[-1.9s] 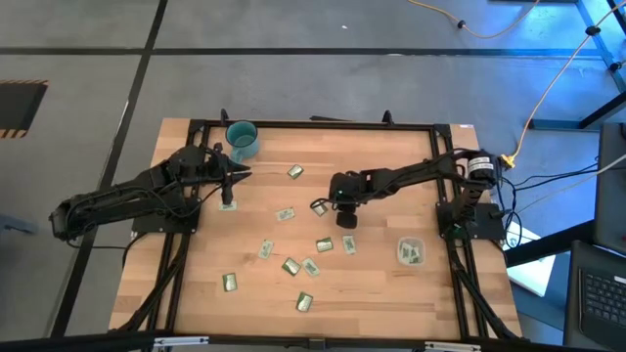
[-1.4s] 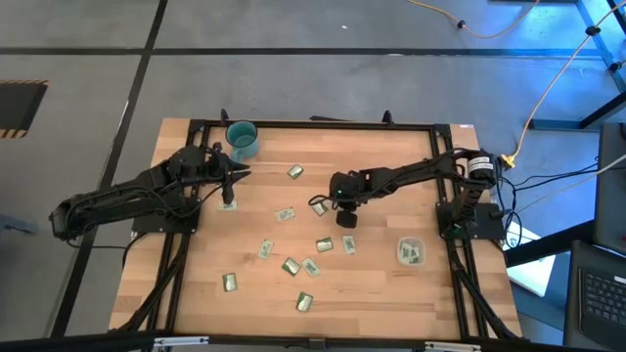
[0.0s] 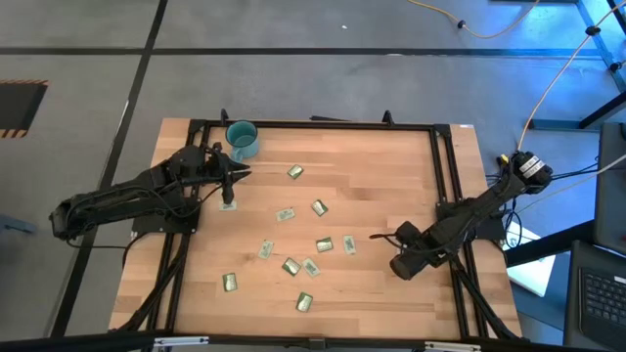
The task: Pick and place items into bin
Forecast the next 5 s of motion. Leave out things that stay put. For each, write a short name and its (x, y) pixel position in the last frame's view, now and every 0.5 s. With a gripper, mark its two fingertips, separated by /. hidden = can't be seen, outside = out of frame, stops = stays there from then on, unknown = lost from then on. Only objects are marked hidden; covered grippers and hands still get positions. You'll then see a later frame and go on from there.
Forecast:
small green packet: (349, 244) (349, 244) (349, 244) (349, 244) hidden hidden hidden hidden hidden (411, 254) (411, 254)
robot's right gripper: (412, 255)/(412, 255) (415, 256)/(419, 253) (374, 240)/(377, 235) (352, 248)/(352, 243) (352, 253)/(352, 248) (354, 250)/(354, 250) (394, 246)/(394, 245) (408, 258)/(408, 258) (409, 257)/(412, 254) (397, 239)/(400, 234) (364, 212)/(365, 205)

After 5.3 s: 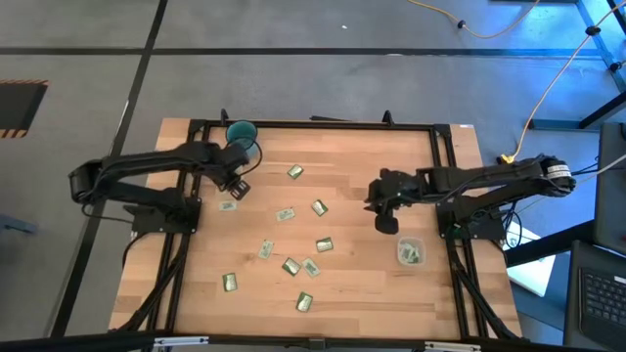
small green packet: hidden hidden hidden hidden hidden hidden (294, 190) (307, 201) (316, 209) stops
robot's left gripper: (231, 181)/(234, 184) (228, 188)/(232, 192) (224, 188)/(230, 192) (223, 192)/(227, 195) (225, 193)/(226, 194) (240, 187)/(240, 187) (289, 194)/(289, 194) (309, 211)/(309, 211) (313, 214)/(313, 214) stops
robot's right gripper: (365, 210)/(366, 203) (367, 211)/(367, 205) (366, 209)/(366, 202) (366, 206)/(366, 199) (366, 206)/(366, 199) (366, 206)/(366, 199) (353, 200)/(353, 193) (338, 202)/(336, 194) (325, 211)/(323, 204) (320, 214)/(318, 207) (320, 211)/(319, 211)

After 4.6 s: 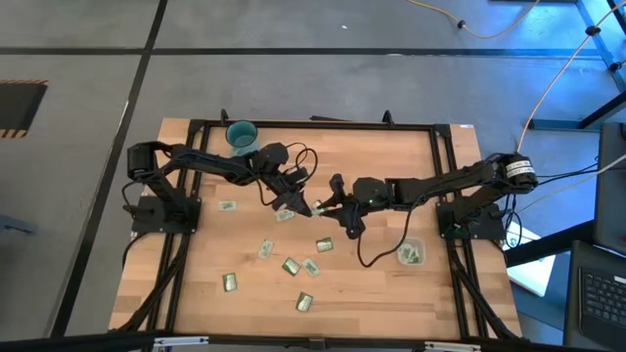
small green packet: (316, 211) (316, 211) hidden hidden hidden hidden hidden (411, 251) stops
robot's left gripper: (312, 216)/(312, 216) (312, 215)/(312, 216) (308, 203)/(305, 205) (312, 205)/(309, 209) (313, 205)/(310, 208) (313, 205)/(310, 208) (315, 200)/(313, 204) (306, 184)/(306, 189) (301, 169)/(301, 174) stops
robot's right gripper: (321, 214)/(318, 208) (319, 209)/(319, 209) (333, 208)/(333, 207) (402, 237)/(402, 237) (413, 259)/(413, 259) (417, 258)/(418, 257) (419, 246)/(424, 241) (403, 218)/(406, 212) (386, 210)/(388, 204) (384, 202)/(385, 196) (383, 202)/(384, 196)

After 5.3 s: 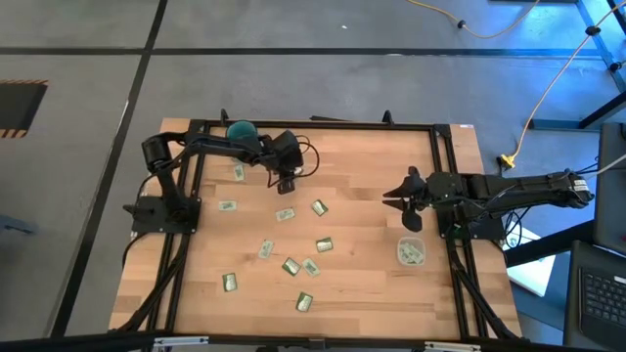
green and white packet: (295, 171) (295, 171) (296, 171) (310, 179) (322, 199) (325, 209) (324, 210) (324, 210) (328, 212) (359, 227) (396, 248)
robot's left gripper: (295, 171)/(296, 177) (296, 174)/(296, 179) (296, 176)/(296, 177) (305, 180)/(305, 181) (324, 202)/(323, 203) (323, 210)/(323, 210) (323, 212)/(322, 212) (323, 211)/(322, 212) (324, 207)/(321, 210) (324, 194)/(320, 199) (326, 192)/(323, 198)
robot's right gripper: (383, 202)/(384, 196) (383, 202)/(384, 196) (383, 202)/(384, 196) (381, 201)/(382, 194) (359, 200)/(359, 193) (341, 209)/(341, 202) (328, 212)/(327, 205) (328, 210)/(328, 207) (329, 209)/(329, 209) (363, 221)/(363, 221) (405, 251)/(405, 250)

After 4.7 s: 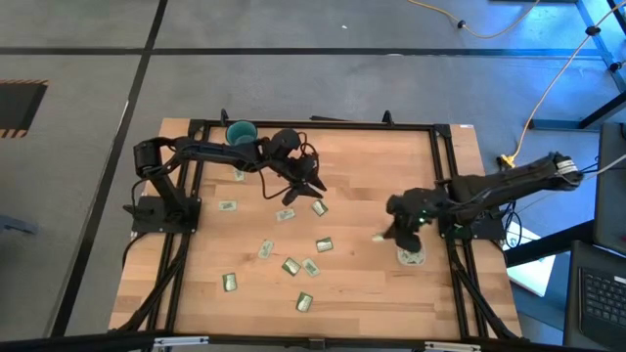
green and white packet: (379, 238) (407, 254) (414, 249) hidden hidden hidden (409, 252) stops
robot's left gripper: (326, 191)/(323, 197) (326, 192)/(323, 198) (326, 192)/(323, 198) (326, 192)/(323, 198) (325, 193)/(322, 199) (325, 191)/(323, 196) (317, 195)/(315, 201) (316, 202)/(315, 207) stops
robot's right gripper: (384, 238)/(384, 238) (413, 253)/(413, 253) (422, 248)/(422, 248) (414, 250)/(414, 250) (414, 255)/(414, 255) (418, 251)/(421, 248) (408, 232)/(410, 228) (399, 213)/(401, 209) stops

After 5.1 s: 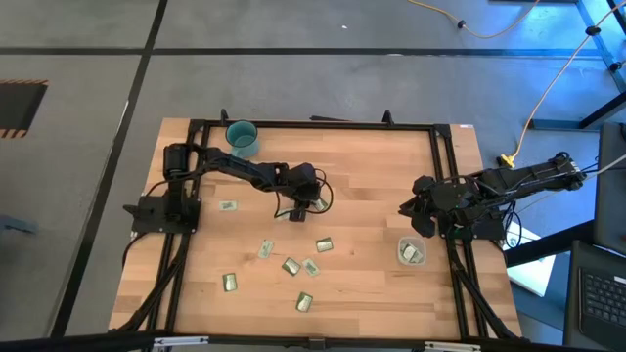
green and white packet: (319, 203) (317, 204) (328, 194) (338, 186) (344, 183) (347, 182) (347, 183) (358, 189) (400, 227) hidden hidden
robot's left gripper: (312, 203)/(311, 207) (309, 207)/(309, 208) (318, 196)/(318, 197) (337, 187)/(337, 188) (340, 181)/(340, 181) (343, 184)/(343, 184) (343, 184)/(343, 185) (332, 182)/(332, 191) (319, 188)/(319, 196) stops
robot's right gripper: (399, 213)/(401, 208) (399, 213)/(401, 208) (387, 209)/(388, 204) (360, 197)/(365, 188) (345, 191)/(352, 182) (345, 186)/(349, 180) (346, 187)/(348, 185) (359, 184)/(359, 184) (412, 235)/(413, 235) (417, 245)/(418, 244) (414, 255)/(415, 254)

